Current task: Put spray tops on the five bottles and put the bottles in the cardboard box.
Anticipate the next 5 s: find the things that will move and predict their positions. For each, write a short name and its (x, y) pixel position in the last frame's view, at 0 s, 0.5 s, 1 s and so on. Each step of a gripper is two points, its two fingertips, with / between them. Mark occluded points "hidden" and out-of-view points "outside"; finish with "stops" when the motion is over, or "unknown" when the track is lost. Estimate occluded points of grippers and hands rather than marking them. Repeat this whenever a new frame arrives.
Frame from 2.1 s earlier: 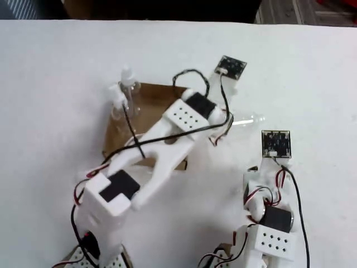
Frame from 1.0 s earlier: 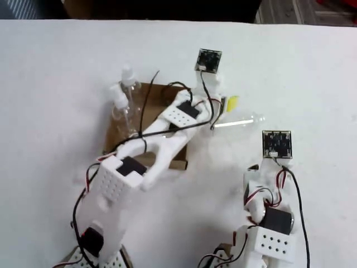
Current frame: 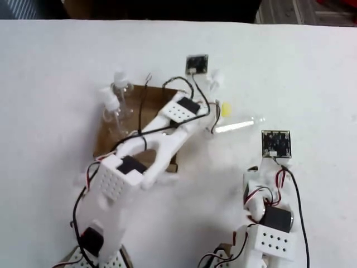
left gripper: (185, 119)/(229, 112) (189, 118)/(233, 117) (189, 118)/(233, 117) (189, 119)/(231, 116) (189, 120)/(230, 114) (190, 120)/(223, 116) (191, 123)/(211, 123) (198, 128)/(209, 132) (198, 134)/(208, 139) (191, 140)/(200, 147) (185, 144)/(199, 155)

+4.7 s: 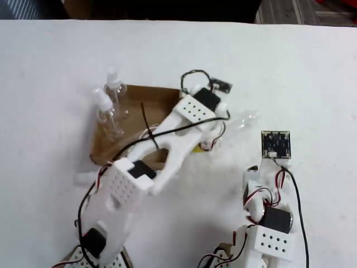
left gripper: (186, 142)/(196, 150) (185, 146)/(200, 159) (183, 148)/(204, 165) (181, 145)/(204, 162) (133, 146)/(158, 159) (89, 154)/(112, 157) (61, 159)/(83, 153) (59, 159)/(81, 150) stops
right gripper: (251, 169)/(264, 171) (251, 169)/(264, 171) (251, 169)/(264, 171) (251, 169)/(264, 171) (249, 169)/(262, 170) (203, 155)/(216, 153) (166, 149)/(181, 143) (149, 148)/(168, 141) (139, 139)/(161, 133) (141, 132)/(164, 131) (141, 130)/(163, 133)

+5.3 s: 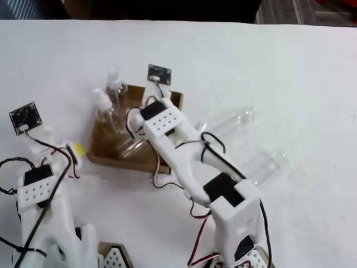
clear plastic bottle: (142, 138) (142, 137) (142, 137) (145, 137) (146, 137) (158, 145) hidden hidden hidden hidden (308, 180)
right gripper: (141, 128)/(160, 133) (139, 128)/(156, 132) (137, 127)/(154, 131) (140, 127)/(156, 130) (140, 125)/(157, 127) (148, 129)/(168, 126) (251, 137)/(271, 137) (287, 164)/(304, 164) (309, 175)/(324, 175) (315, 175)/(331, 177) (304, 175)/(322, 178)

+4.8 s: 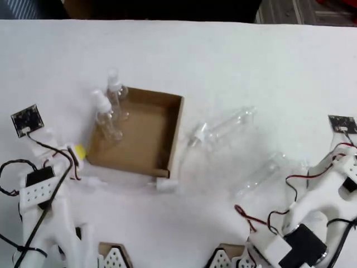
left gripper: (61, 159)/(84, 150) (61, 159)/(84, 150) (61, 159)/(84, 150) (61, 159)/(84, 150) (61, 159)/(84, 150) (61, 159)/(84, 150) (61, 159)/(84, 150) (74, 146)/(98, 142) (123, 144)/(152, 149) (181, 143)/(206, 158) (193, 130)/(216, 141)
right gripper: (308, 177)/(325, 180) (299, 173)/(317, 175) (295, 174)/(313, 176) (293, 174)/(310, 176) (292, 174)/(310, 177) (291, 174)/(309, 178) (292, 172)/(309, 176) (307, 175)/(323, 179) (312, 176)/(328, 180) (313, 178)/(329, 181) (308, 182)/(325, 185)

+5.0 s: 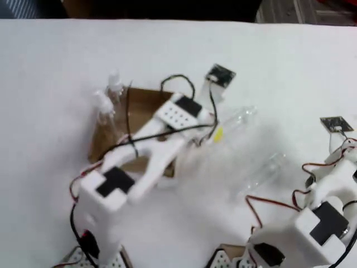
cardboard box: (138, 131) (136, 132) (135, 132) (135, 132) (133, 132) (131, 132) stops
clear bottle with spray top: (109, 117) (107, 116) (106, 116) (106, 116) (104, 116) (103, 116) (102, 115) (102, 115) (102, 115) hidden hidden
white spray top with tube: hidden hidden (191, 150) (193, 150) (192, 150) (192, 150) hidden hidden hidden hidden (143, 122)
left gripper: (193, 130)/(216, 141) (189, 129)/(214, 138) (185, 128)/(213, 136) (185, 122)/(212, 130) (183, 130)/(209, 136) (181, 130)/(209, 138) (185, 131)/(208, 138) (192, 131)/(206, 136) (188, 127)/(198, 131) (167, 118)/(182, 121) (140, 103)/(159, 104)
right gripper: (308, 182)/(325, 185) (308, 181)/(324, 185) (307, 181)/(324, 184) (307, 181)/(324, 184) (307, 181)/(324, 184) (307, 181)/(323, 184) (308, 179)/(325, 182) (311, 176)/(328, 179) (302, 168)/(320, 171) (274, 153)/(293, 154) (233, 148)/(253, 143)

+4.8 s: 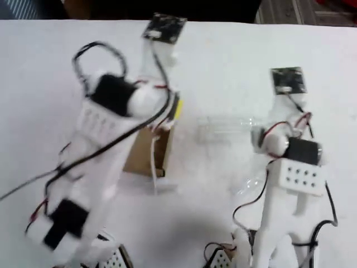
clear plastic bottle: hidden hidden (155, 157) (153, 158) (142, 173) (142, 173) (142, 173) (141, 172) (141, 172) (147, 152) (154, 132)
white spray top with tube: (156, 133) (125, 106) (94, 78) (86, 65) (115, 93) (116, 94) (129, 119) (136, 139) (142, 158) (150, 130) (158, 103)
left gripper: (155, 113)/(172, 114) (117, 88)/(139, 88) (80, 63)/(105, 61) (68, 47)/(99, 44) (104, 72)/(133, 78) (105, 73)/(133, 79) (120, 108)/(144, 111) (127, 121)/(155, 131) (135, 135)/(166, 150) (141, 143)/(162, 153) (147, 151)/(159, 156)
right gripper: (257, 144)/(277, 145) (198, 154)/(217, 141) (138, 163)/(157, 137) (135, 162)/(157, 140) (124, 179)/(142, 154) (124, 178)/(142, 153) (124, 179)/(142, 154) (124, 179)/(142, 154) (124, 179)/(142, 154) (129, 151)/(153, 129) (134, 122)/(163, 104)

